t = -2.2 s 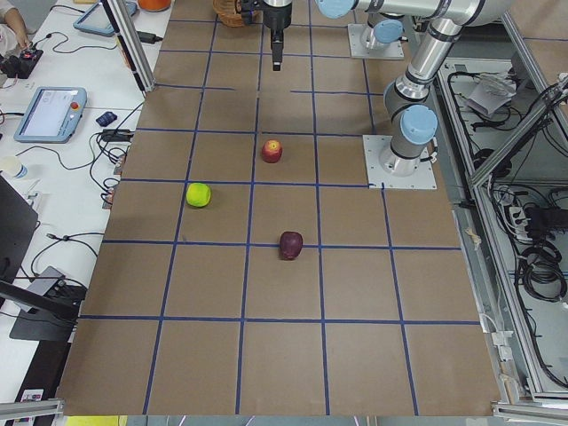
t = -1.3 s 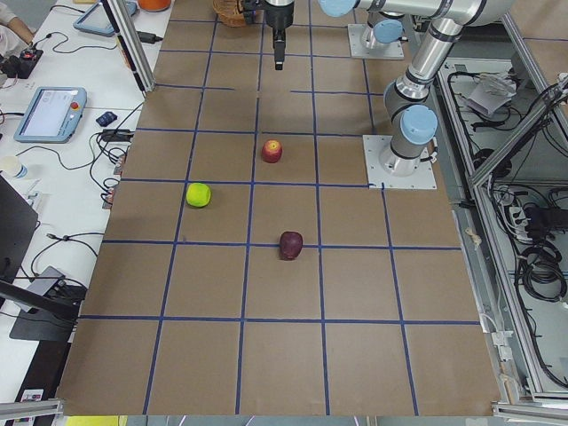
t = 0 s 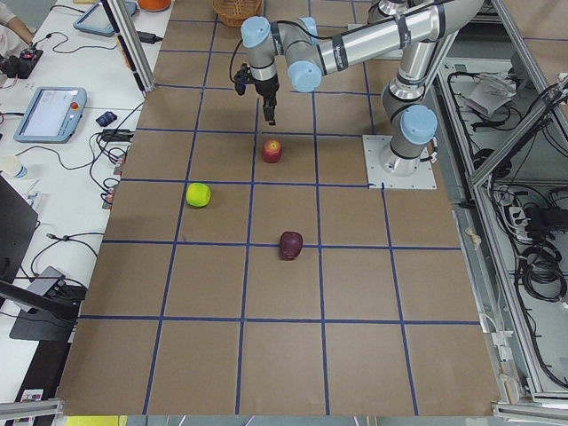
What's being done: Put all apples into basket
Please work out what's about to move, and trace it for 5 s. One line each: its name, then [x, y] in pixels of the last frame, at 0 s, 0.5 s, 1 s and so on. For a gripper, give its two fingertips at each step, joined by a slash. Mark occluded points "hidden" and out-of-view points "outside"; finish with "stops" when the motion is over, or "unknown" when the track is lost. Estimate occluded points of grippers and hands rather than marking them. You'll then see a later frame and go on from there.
red-yellow apple: [272, 151] [272, 151] [272, 151] [272, 151] [265, 133] [258, 113] [253, 94] [250, 82] stops
robot's left gripper: [273, 125]/[274, 107] [280, 148]/[279, 129] [281, 158]/[280, 139] [275, 160]/[274, 141] [272, 159]/[270, 143] [264, 133]/[261, 118] [246, 94]/[242, 80] [252, 87]/[249, 73] [243, 79]/[240, 61] [238, 117]/[239, 97] [269, 195]/[273, 170]
robot's right gripper: outside outside outside outside outside outside outside [272, 1]/outside [266, 6]/outside [253, 24]/[255, 12] [248, 56]/[251, 44]

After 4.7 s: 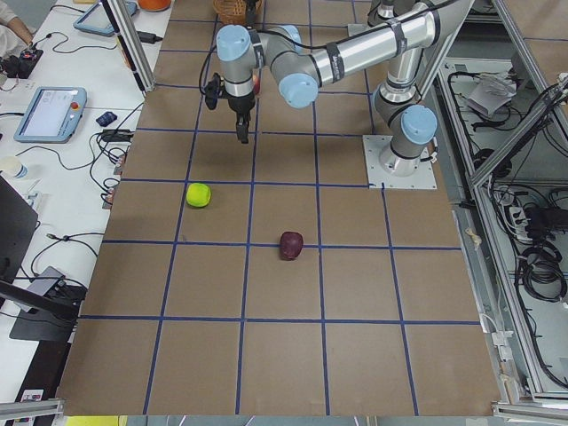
red-yellow apple: [251, 85] [251, 85] [251, 85] [251, 85] [250, 74] [245, 43] [241, 13] hidden hidden hidden hidden
dark red apple: [290, 245] [290, 245] [290, 245] [290, 245] [290, 245] [290, 245] [290, 245] [284, 224] [277, 199] [271, 159] [264, 119]
robot's left gripper: [249, 152]/[252, 130] [280, 221]/[285, 195] [289, 247]/[294, 221] [293, 253]/[297, 227] [291, 258]/[296, 233] [292, 257]/[295, 234] [291, 256]/[294, 233] [291, 246]/[294, 223] [269, 195]/[273, 174] [254, 132]/[255, 114] [255, 98]/[255, 83]
robot's right gripper: [249, 40]/[251, 29] [246, 68]/[250, 56] [246, 86]/[249, 73] [247, 92]/[249, 79] [247, 94]/[250, 83] [241, 70]/[244, 60] [235, 21]/[238, 12] outside outside outside outside

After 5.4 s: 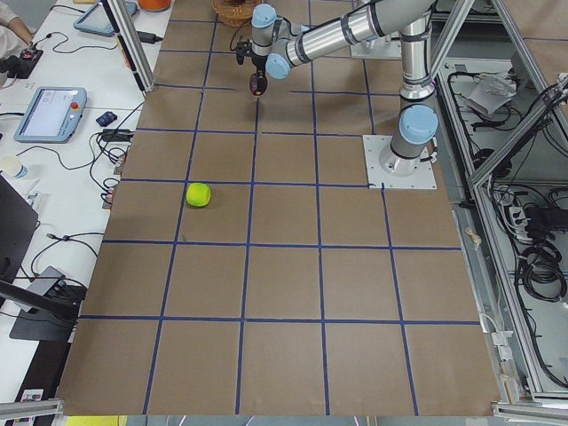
dark red apple: [258, 84] [261, 75] hidden hidden hidden [281, 74] [284, 75] [288, 77] [287, 75] [282, 69] [276, 63]
green apple: [198, 194] [198, 194] [198, 194] [198, 194] [198, 194] [198, 194] [198, 194] [199, 194] [201, 185] [204, 166] [208, 147]
robot's left gripper: [260, 91]/[260, 76] [250, 90]/[250, 73] [235, 118]/[238, 98] [235, 170]/[239, 147] [219, 196]/[225, 174] [210, 203]/[217, 182] [205, 206]/[213, 184] [201, 208]/[208, 186] [196, 201]/[203, 180] [197, 196]/[203, 178] [205, 154]/[208, 136]
robot's right gripper: outside [236, 5]/outside [235, 28]/[238, 17] [242, 51]/[246, 40] [259, 69]/[262, 57] [269, 77]/[272, 65] [277, 82]/[280, 70] [282, 85]/[284, 73] [287, 89]/[289, 77] [290, 91]/[291, 79] [275, 77]/[277, 66]

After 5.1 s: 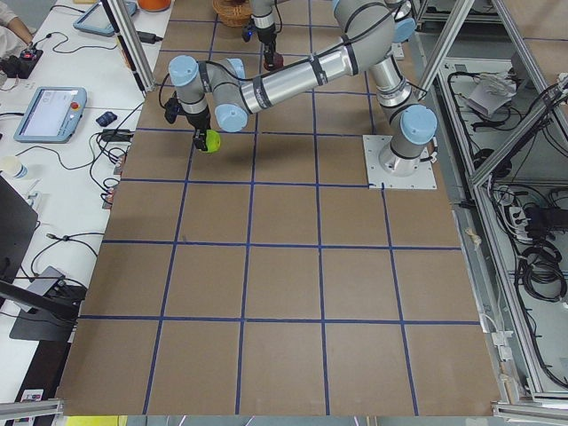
green apple: [209, 141] [225, 107] [240, 75] [251, 80] [257, 84] [257, 85] [257, 86] [257, 86] [257, 86] [257, 86] [252, 74]
robot's left gripper: [209, 142]/[211, 125] [223, 99]/[223, 82] [241, 82]/[239, 68] [253, 88]/[250, 75] [246, 79]/[243, 62] [244, 68]/[243, 50] [265, 62]/[264, 44] [270, 67]/[269, 47] [262, 68]/[262, 48] stops
robot's right gripper: [266, 63]/[268, 52] [246, 17]/[248, 8] outside [237, 0]/outside [238, 1]/outside outside [236, 12]/[237, 1] [246, 46]/[245, 33] [250, 77]/[247, 65] [253, 88]/[251, 76] [259, 94]/[256, 81]

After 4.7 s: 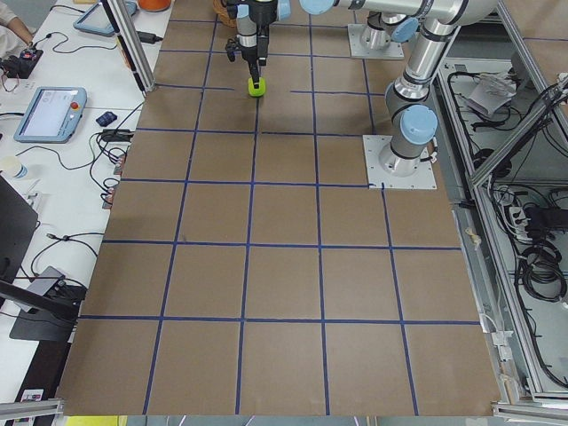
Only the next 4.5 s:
green apple: [257, 86] [248, 64] [239, 43] [232, 26] hidden hidden hidden [244, 8] stops
robot's right gripper: [256, 91]/[254, 78] [258, 95]/[255, 83] [244, 76]/[243, 65] [229, 26]/[231, 15] [232, 5]/outside [237, 6]/outside [240, 2]/outside outside outside outside

